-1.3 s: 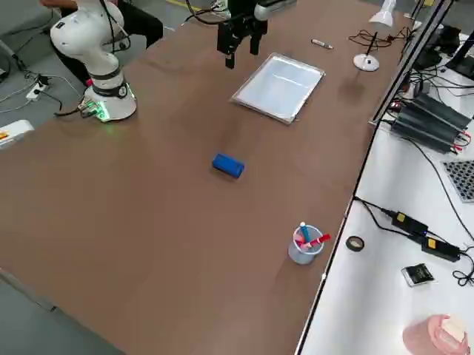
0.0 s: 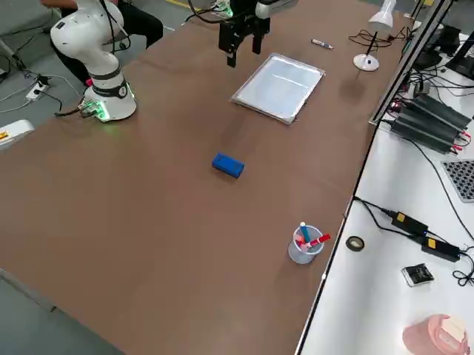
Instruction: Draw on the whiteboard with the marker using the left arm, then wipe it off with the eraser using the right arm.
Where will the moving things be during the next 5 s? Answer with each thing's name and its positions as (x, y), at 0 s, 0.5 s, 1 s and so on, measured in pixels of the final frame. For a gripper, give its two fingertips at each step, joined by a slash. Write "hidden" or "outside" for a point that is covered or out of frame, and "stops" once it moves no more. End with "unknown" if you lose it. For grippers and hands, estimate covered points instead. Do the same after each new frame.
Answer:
robot's left gripper: outside outside (327, 16)/(331, 10) (321, 33)/(325, 27) (319, 38)/(322, 33) (317, 42)/(319, 38) (317, 43)/(319, 39) (316, 44)/(318, 41) (316, 44)/(317, 42) (317, 43)/(318, 42) (316, 35)/(316, 34)

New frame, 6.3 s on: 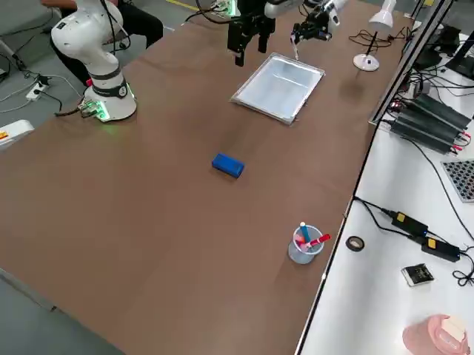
white marker: (295, 49) (288, 58) (281, 66) (277, 71) (276, 73) (275, 75) (275, 75) (278, 76) (281, 76) stops
robot's left gripper: (296, 42)/(294, 41) (292, 53)/(289, 52) (284, 62)/(281, 61) (281, 66)/(278, 64) (279, 69)/(276, 68) (278, 71)/(275, 70) (279, 71)/(275, 70) (282, 71)/(279, 70) (285, 71)/(282, 70) stops

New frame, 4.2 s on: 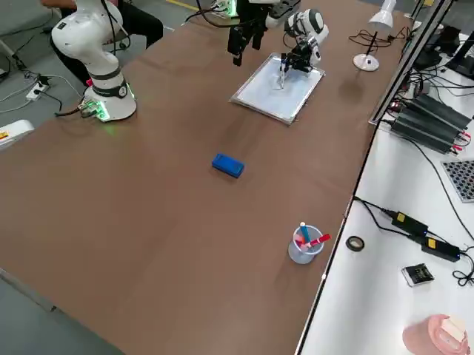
white marker: (282, 75) (281, 73) (283, 72) (286, 70) (291, 66) (301, 57) (311, 48) (319, 40) (327, 31) (329, 30) (326, 35)
robot's left gripper: (286, 70)/(283, 69) (285, 69)/(282, 68) (284, 67)/(282, 66) (287, 66)/(284, 65) (293, 66)/(290, 65) (305, 58)/(302, 57) (311, 47)/(308, 46) (318, 32)/(317, 31) (323, 26)/(324, 25) (326, 27)/(327, 26) (323, 34)/(324, 33)
robot's right gripper: (238, 64)/(255, 49) (237, 64)/(254, 49) (237, 64)/(254, 49) (237, 64)/(254, 49) (236, 64)/(253, 49) (235, 66)/(252, 51) (234, 79)/(248, 62) (239, 109)/(251, 91) (236, 136)/(245, 118) (230, 140)/(238, 122) (227, 150)/(234, 132)

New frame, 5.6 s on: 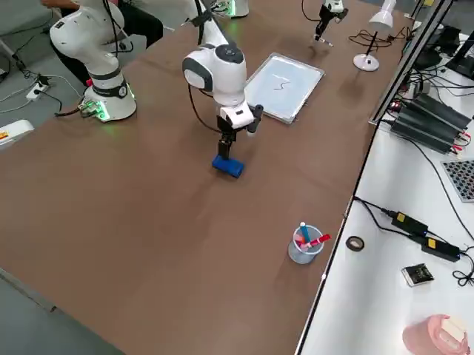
blue eraser: (228, 165) (228, 165) (228, 165) (228, 165) (228, 165) (228, 165) (228, 165) (227, 166) (227, 166) (240, 149) (256, 126)
robot's left gripper: (317, 39)/(318, 38) (314, 43)/(316, 41) (314, 44)/(317, 40) (321, 40)/(327, 34) (342, 16)/(347, 9) outside outside outside outside stops
robot's right gripper: (226, 159)/(233, 141) (223, 167)/(231, 150) (221, 170)/(230, 154) (223, 169)/(232, 153) (223, 172)/(233, 155) (224, 171)/(234, 155) (224, 172)/(235, 156) (225, 174)/(235, 159) (227, 174)/(233, 163) (228, 171)/(234, 162) (249, 142)/(256, 134)

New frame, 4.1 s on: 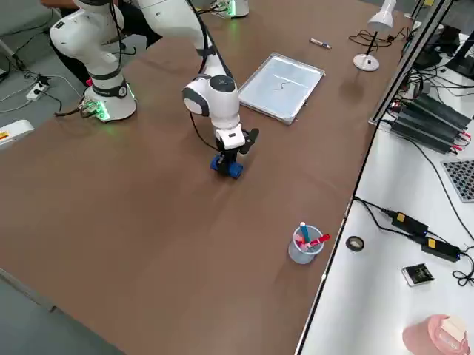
blue eraser: (227, 166) (243, 144) (259, 122) (269, 100) (277, 78) (275, 79) (272, 83) (271, 84) (275, 83) (280, 80) (284, 78)
robot's right gripper: (227, 173)/(233, 164) (229, 169)/(235, 160) (255, 133)/(263, 125) (271, 101)/(279, 94) (277, 81)/(285, 74) (273, 85)/(280, 79) (271, 88)/(278, 82) (270, 90)/(276, 84) (273, 90)/(280, 84) (279, 88)/(286, 82) (283, 84)/(290, 78)

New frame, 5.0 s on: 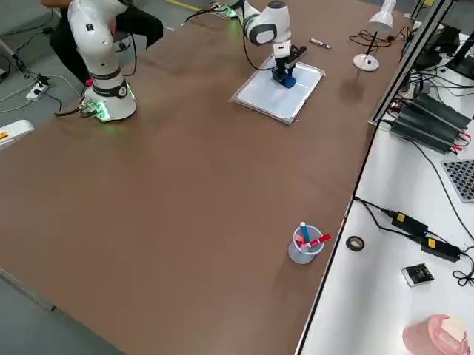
blue eraser: (284, 78) (287, 76) (290, 73) (290, 74) (285, 81) (281, 89) (281, 89) (281, 89) (282, 85) (283, 79) (284, 74)
robot's right gripper: (283, 84)/(290, 78) (284, 81)/(292, 75) (286, 81)/(294, 75) (291, 74)/(298, 68) (282, 89)/(290, 83) (279, 95)/(286, 89) (280, 97)/(287, 91) (281, 96)/(287, 89) (283, 89)/(289, 83) (283, 82)/(290, 76) (283, 80)/(290, 74)

